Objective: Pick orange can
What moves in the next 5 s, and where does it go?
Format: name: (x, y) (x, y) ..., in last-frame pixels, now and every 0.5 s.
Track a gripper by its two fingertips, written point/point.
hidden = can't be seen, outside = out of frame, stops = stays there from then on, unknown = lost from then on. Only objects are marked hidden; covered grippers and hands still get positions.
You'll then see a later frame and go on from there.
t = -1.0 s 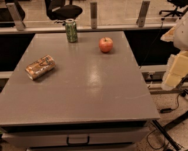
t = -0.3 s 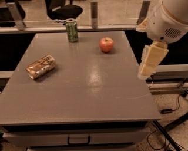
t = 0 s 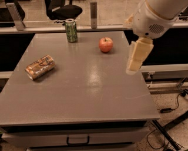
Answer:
orange can: (41, 67) (41, 67) (41, 67) (41, 67) (41, 67) (41, 67) (41, 67) (41, 67) (43, 68) (41, 61) (40, 55)
robot gripper: (130, 73)/(124, 25) (109, 69)/(99, 24) (93, 69)/(80, 28) (80, 71)/(62, 35) (67, 73)/(45, 42) (60, 73)/(35, 47) (55, 75)/(29, 53) (51, 78)/(29, 60) (45, 76)/(35, 65) (43, 69)/(33, 57) (43, 64)/(32, 51)

